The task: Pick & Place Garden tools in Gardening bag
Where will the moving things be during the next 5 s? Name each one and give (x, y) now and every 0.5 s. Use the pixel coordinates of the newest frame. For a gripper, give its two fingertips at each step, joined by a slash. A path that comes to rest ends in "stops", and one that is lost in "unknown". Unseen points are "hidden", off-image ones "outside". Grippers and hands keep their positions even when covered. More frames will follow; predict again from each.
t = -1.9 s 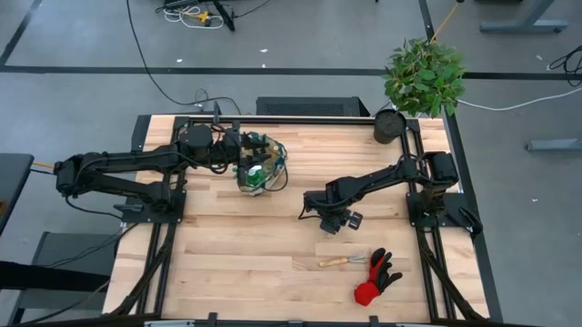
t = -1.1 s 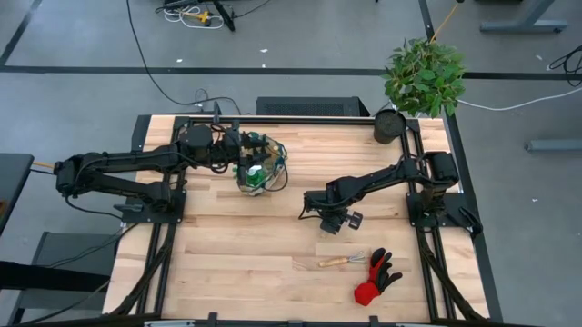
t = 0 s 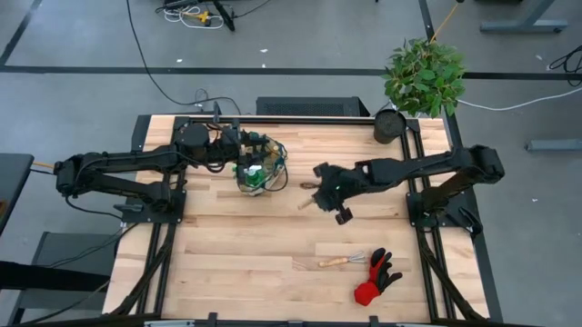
wooden-handled garden trowel: (316, 198) (306, 177) (297, 157) (295, 151) (295, 149) (295, 147) (295, 146) (294, 146) (293, 145) (292, 146) (282, 146)
robot's left gripper: (270, 142)/(271, 153) (271, 143)/(271, 155) (270, 142)/(271, 153) (270, 140)/(271, 155) (268, 130)/(269, 147) (281, 126)/(283, 144) (299, 130)/(299, 148) (299, 133)/(299, 145) (299, 136)/(299, 141) (299, 137)/(299, 142) (287, 138)/(288, 143)
robot's right gripper: (316, 202)/(314, 198) (300, 172)/(300, 169) (293, 156)/(294, 153) (292, 149)/(293, 145) (292, 149)/(293, 145) (292, 149)/(292, 145) (292, 149)/(292, 145) (292, 149)/(292, 145) (292, 149)/(292, 145) (291, 151)/(293, 145) (296, 150)/(300, 135)

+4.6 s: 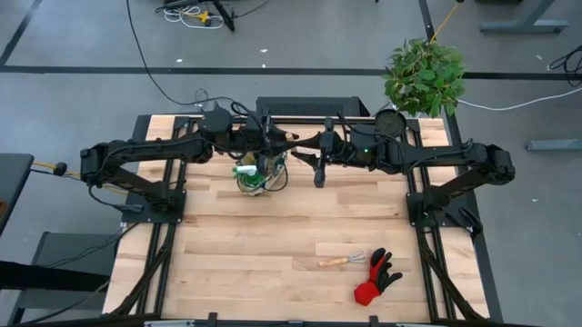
wooden-handled garden trowel: (292, 146) (280, 146) (268, 146) (259, 145) (256, 146) (258, 147) (261, 150) (264, 153) stops
robot's left gripper: (298, 139)/(298, 144) (283, 137)/(283, 142) (270, 131)/(270, 135) (265, 131)/(267, 135) (262, 139)/(264, 142) (267, 144)/(268, 148) (269, 143)/(270, 147) (268, 142)/(270, 148) (273, 139)/(276, 149) (279, 145)/(281, 155) (283, 143)/(283, 154)
robot's right gripper: (291, 151)/(293, 143) (298, 149)/(302, 133) (300, 148)/(303, 134) (300, 148)/(303, 134) (300, 147)/(304, 133) (300, 145)/(304, 132) (300, 145)/(304, 132) (300, 145)/(304, 132) (300, 146)/(304, 132) (299, 160)/(302, 146) (304, 189)/(304, 174)

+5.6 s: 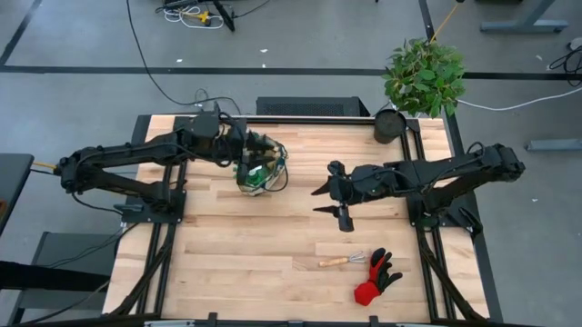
robot's right gripper: (313, 210)/(312, 195) (323, 230)/(319, 216) (326, 252)/(322, 238) (341, 270)/(336, 255) (343, 274)/(339, 259) (344, 271)/(340, 257) (343, 267)/(341, 258) (344, 266)/(342, 261) (344, 265)/(342, 261) (332, 248)/(331, 244) (313, 214)/(313, 210)

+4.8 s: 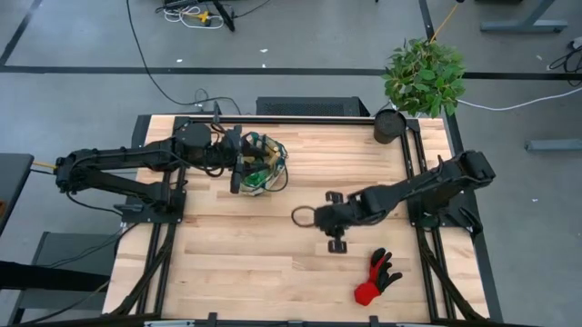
wooden-handled hand rake: hidden (313, 188) (296, 157) (292, 142) (292, 140) (292, 139) (292, 137) (292, 137) (291, 138) (287, 137) (281, 136)
robot's left gripper: (269, 155)/(270, 166) (270, 152)/(270, 163) (270, 147)/(271, 159) (269, 136)/(271, 150) (277, 125)/(279, 142) (281, 119)/(283, 136) (282, 112)/(284, 129) (296, 118)/(296, 134) (296, 124)/(296, 130) stops
robot's right gripper: (322, 231)/(322, 227) (303, 193)/(304, 189) (291, 158)/(292, 154) (287, 144)/(289, 140) (288, 138)/(289, 134) (288, 138)/(289, 134) (288, 138)/(289, 133) (287, 139)/(289, 135) (287, 139)/(289, 135) (287, 140)/(289, 135) (286, 139)/(291, 127)

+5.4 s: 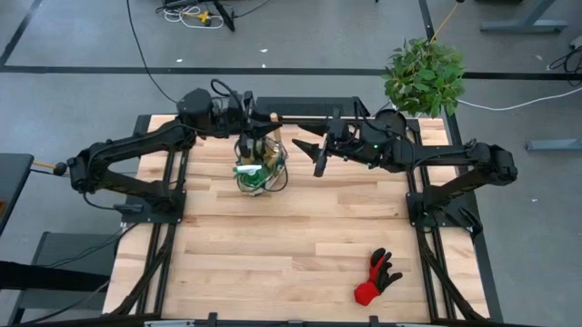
wooden-handled hand rake: (276, 135) (268, 140) (263, 142) (261, 140) (261, 140) (259, 140) (258, 140) (259, 142) (261, 145) (263, 148) (267, 147)
robot's left gripper: (282, 120)/(282, 124) (278, 125)/(279, 130) (272, 127)/(273, 132) (271, 123)/(272, 127) (271, 120)/(272, 124) (269, 128)/(270, 132) (268, 127)/(270, 131) (268, 132)/(269, 135) (272, 138)/(274, 142) (271, 136)/(272, 139) (267, 136)/(272, 143)
robot's right gripper: (292, 139)/(298, 125) (296, 146)/(298, 138) (297, 145)/(298, 144) stops

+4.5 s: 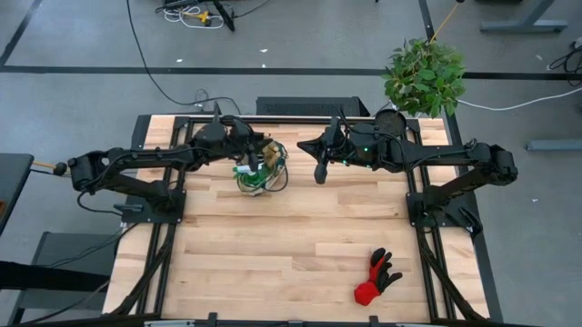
robot's left gripper: (271, 136)/(272, 139) (267, 136)/(272, 143) (273, 135)/(278, 146) (277, 134)/(281, 145) (278, 130)/(282, 141) (278, 128)/(283, 138) (278, 129)/(284, 138) (279, 132)/(283, 138) (283, 138)/(284, 142) stops

